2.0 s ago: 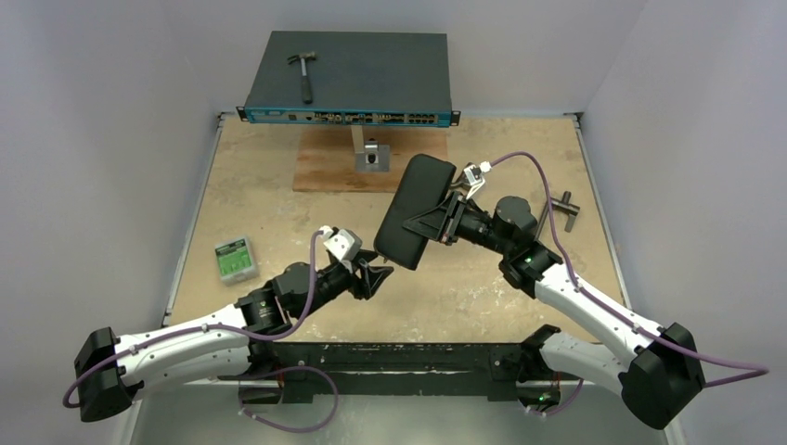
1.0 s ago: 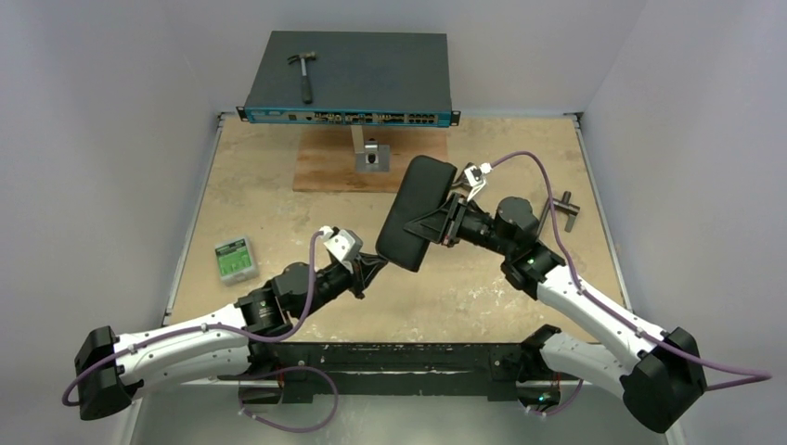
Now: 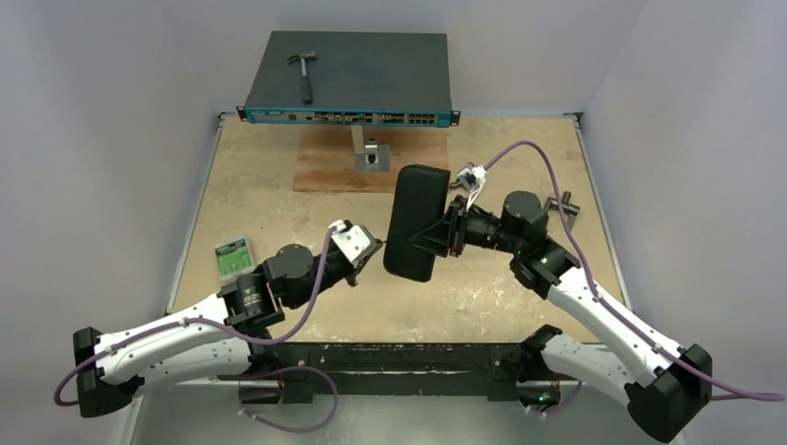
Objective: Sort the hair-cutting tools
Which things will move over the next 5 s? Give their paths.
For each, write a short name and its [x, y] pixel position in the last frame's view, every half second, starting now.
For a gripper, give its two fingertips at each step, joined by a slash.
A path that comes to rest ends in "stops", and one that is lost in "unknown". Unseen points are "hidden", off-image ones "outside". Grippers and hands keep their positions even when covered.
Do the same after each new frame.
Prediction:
black zippered case: [417, 222] [422, 224] [423, 241] [424, 259] [427, 272] [427, 285] [412, 292] [407, 289] [405, 284] [402, 260] [397, 256]
robot's left gripper: [380, 240]/[381, 240] [389, 230]/[390, 231] [380, 240]/[380, 241] [357, 207]/[358, 208] [353, 211]/[373, 244] [356, 224]/[372, 268] [395, 241]/[392, 279] [402, 258]/[400, 273] [395, 257]/[395, 259] [384, 232]/[385, 234] [370, 224]/[375, 233]
robot's right gripper: [410, 240]/[412, 237] [414, 242]/[417, 237] [416, 261]/[417, 255] [421, 278]/[423, 274] [428, 291]/[428, 286] [425, 311]/[423, 304] [415, 313]/[412, 306] [409, 311]/[406, 304] [406, 309]/[399, 292] [393, 277]/[390, 263] [386, 271]/[383, 266]

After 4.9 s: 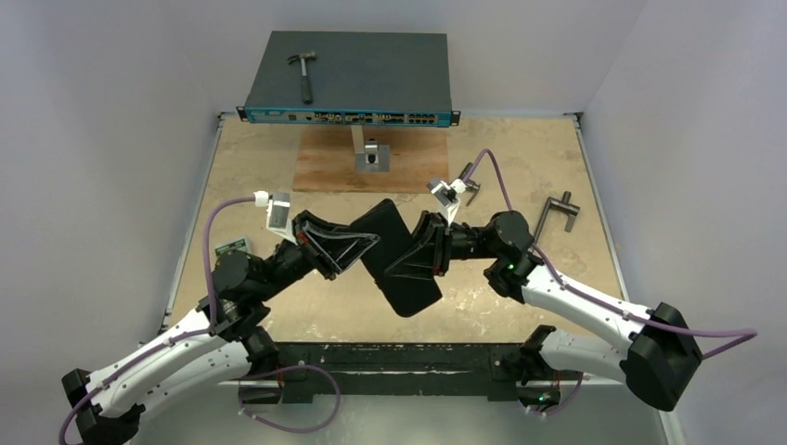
black zippered case: [396, 257] [402, 252] [406, 219] [411, 233] [412, 233] [412, 232] [411, 234] [413, 243] [418, 258] [421, 268] [423, 275]
robot's left gripper: [375, 228]/[377, 231] [318, 226]/[347, 252] [365, 244]/[391, 281] [379, 235]/[402, 271] [390, 239]/[408, 267] [399, 250]/[404, 257] [397, 250]/[398, 251] [378, 238]/[379, 239] [364, 237]/[365, 238] [366, 229]/[367, 231] [377, 227]/[377, 228]
robot's right gripper: [386, 270]/[383, 264] [393, 265]/[392, 260] [394, 228]/[399, 224] [399, 243]/[403, 239] [400, 242]/[405, 238] [400, 242]/[404, 237] [399, 241]/[404, 237] [399, 252]/[404, 247] [410, 271]/[413, 265] [412, 278]/[415, 271] [411, 287]/[414, 280]

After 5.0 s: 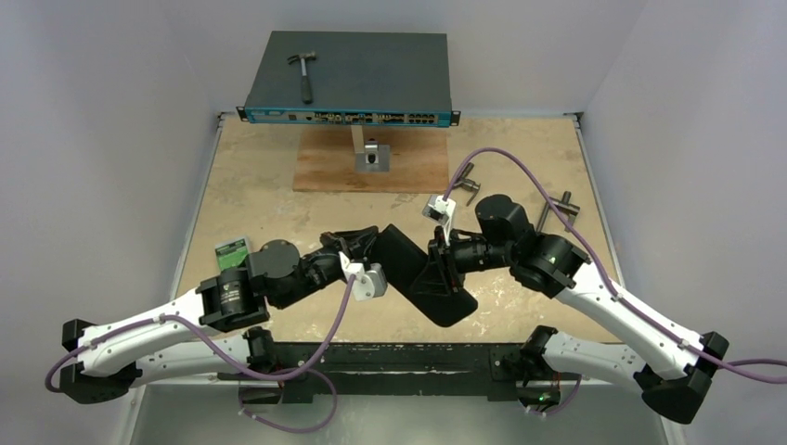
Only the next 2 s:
black zippered case: [423, 275] [423, 281] [401, 260] [408, 262] [415, 264]
robot's left gripper: [378, 227]/[378, 228] [344, 171]/[376, 209] [268, 205]/[313, 209] [295, 252]/[331, 250] [284, 267]/[321, 259]
robot's right gripper: [411, 287]/[414, 281] [413, 291]/[417, 286] [391, 266]/[397, 264] [394, 264]/[409, 265] [434, 231]/[464, 236]

